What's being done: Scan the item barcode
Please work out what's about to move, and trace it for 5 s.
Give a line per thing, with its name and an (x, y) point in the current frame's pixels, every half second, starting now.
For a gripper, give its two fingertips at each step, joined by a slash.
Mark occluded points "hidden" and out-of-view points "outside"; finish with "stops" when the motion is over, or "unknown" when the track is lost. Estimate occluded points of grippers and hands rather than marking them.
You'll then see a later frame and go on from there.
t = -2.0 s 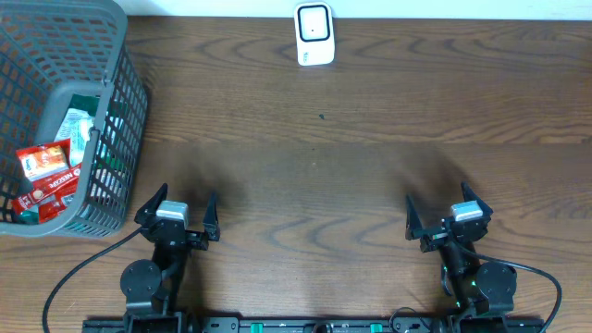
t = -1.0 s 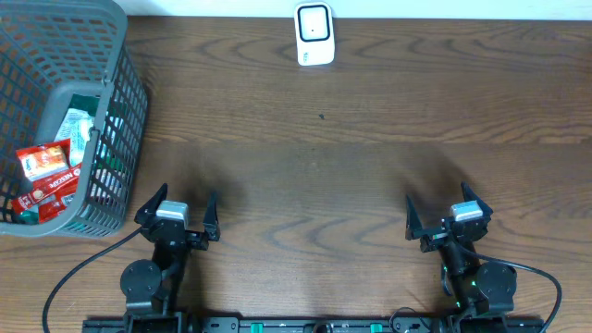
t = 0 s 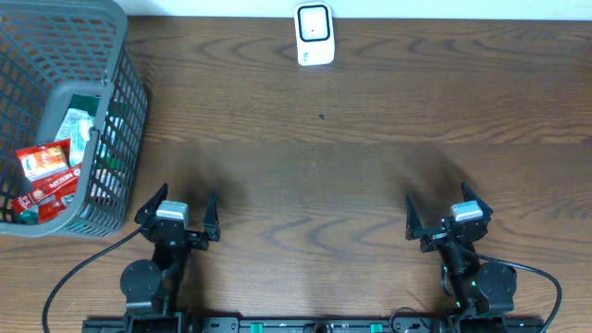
green-lidded jar: (107, 179) (107, 179) (107, 179) (107, 179) (107, 179) (107, 179) (111, 179) (111, 179) (111, 179) (111, 179) (73, 149)
robot's left gripper: (168, 185)/(213, 192) (153, 207)/(202, 211) (103, 138)/(169, 132) outside/(56, 101) (16, 172)/(67, 142) (63, 189)/(104, 165) (81, 183)/(117, 166) (93, 178)/(122, 167) (101, 181)/(127, 170) (104, 184)/(128, 172) (66, 159)/(96, 146)

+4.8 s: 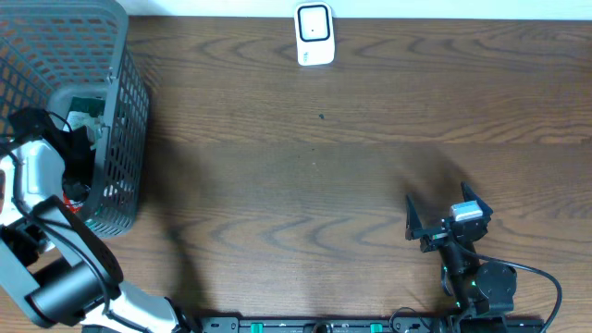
green-lidded jar: (111, 179) (15, 104) (123, 131) (230, 159) (317, 181) (323, 181) stops
red Nescafe stick sachet: hidden (52, 191) (51, 192) (50, 193) (49, 194) (49, 194) (49, 194) (49, 194) (46, 195) (40, 197) (40, 191)
robot's left gripper: (101, 184)/(126, 172) outside/(36, 101) (114, 106)/(150, 99) (256, 141)/(288, 144) (305, 174)/(332, 179) (304, 172)/(338, 178) (304, 162)/(345, 169) (248, 150)/(286, 152) (141, 191)/(152, 189) (113, 190)/(130, 186) (34, 83)/(85, 61)

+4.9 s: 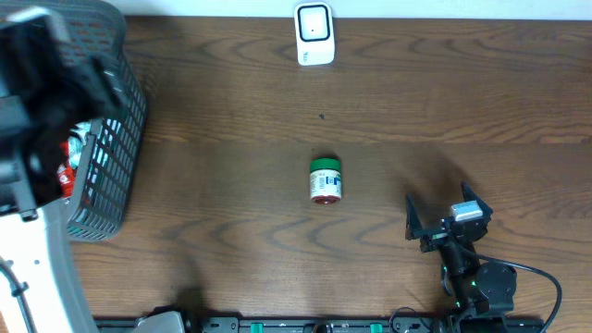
robot's left gripper: (61, 83)/(112, 66) (10, 139)/(50, 102) (20, 153)/(42, 113) (37, 173)/(58, 136) (16, 174)/(35, 128) (56, 201)/(57, 158) (54, 200)/(49, 158) (54, 197)/(49, 156) (52, 195)/(47, 153) (51, 184)/(49, 161) (49, 174)/(49, 169)

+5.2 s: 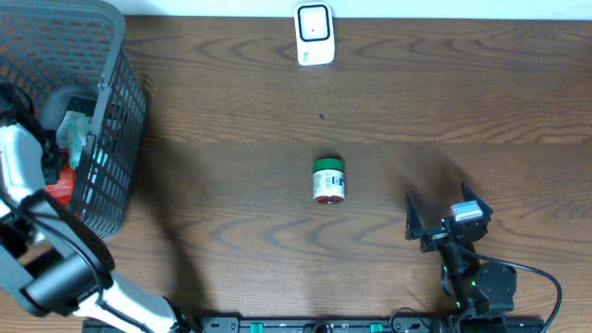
small orange packet: hidden hidden (150, 100) (268, 143) (280, 158) (288, 166) stops
red Nescafe stick sachet: hidden hidden (85, 100) hidden hidden (249, 167) stops
robot's left gripper: (42, 171)/(42, 167) outside (171, 116)/(176, 114) (265, 155)/(269, 155) (270, 169)/(293, 171) (250, 142)/(284, 145) (6, 112)/(55, 77) (29, 166)/(73, 139) (52, 179)/(92, 155) (38, 159)/(76, 135) (55, 139)/(97, 126)

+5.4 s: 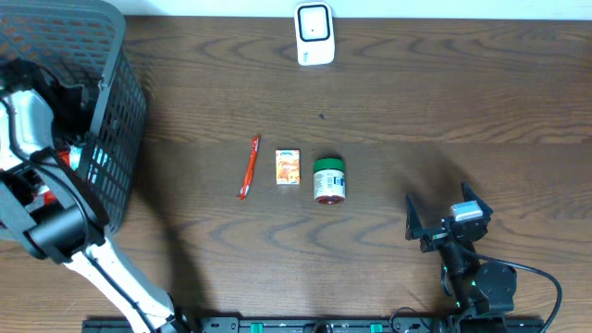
green and white 3M package: (64, 161) (64, 161) (66, 157) (68, 157) (68, 157) (68, 157) (70, 156) (72, 151) stops
small mint-green packet: (84, 142) (81, 141) (72, 131) (77, 135) (82, 141) (82, 141) (76, 136) (51, 109) (62, 115) (79, 130) (83, 134)
robot's left gripper: (72, 144)/(114, 137) (84, 145)/(94, 144) (60, 123)/(73, 120) (79, 159)/(116, 151) (83, 155)/(121, 149) (83, 154)/(120, 150) (88, 148)/(93, 147) (36, 104)/(45, 103) (58, 117)/(66, 116) (79, 135)/(115, 128) (76, 139)/(109, 134)

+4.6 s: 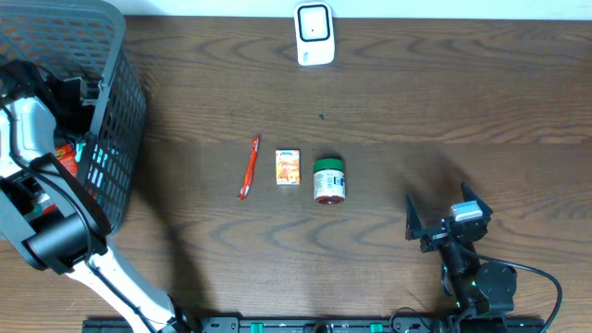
green and white 3M package: (73, 148) (73, 148) (73, 148) (72, 147) (70, 146) (36, 110) (35, 111) (129, 136) (200, 156) (204, 163) (208, 170)
small mint-green packet: (81, 132) (83, 134) (82, 134) (78, 132) (74, 130) (34, 101) (36, 104) (132, 131) (205, 152) (212, 159) (218, 165)
red snack pouch: (56, 183) (56, 183) (55, 183) (54, 183) (54, 182) (40, 183) (53, 179) stops
robot's left gripper: (78, 135)/(114, 128) (76, 139)/(107, 134) (72, 139)/(111, 133) (77, 137)/(103, 133) (76, 133)/(82, 132) (16, 96)/(25, 93) outside (154, 132)/(164, 131) (198, 142)/(206, 141) (212, 152)/(224, 152) (199, 145)/(234, 144)

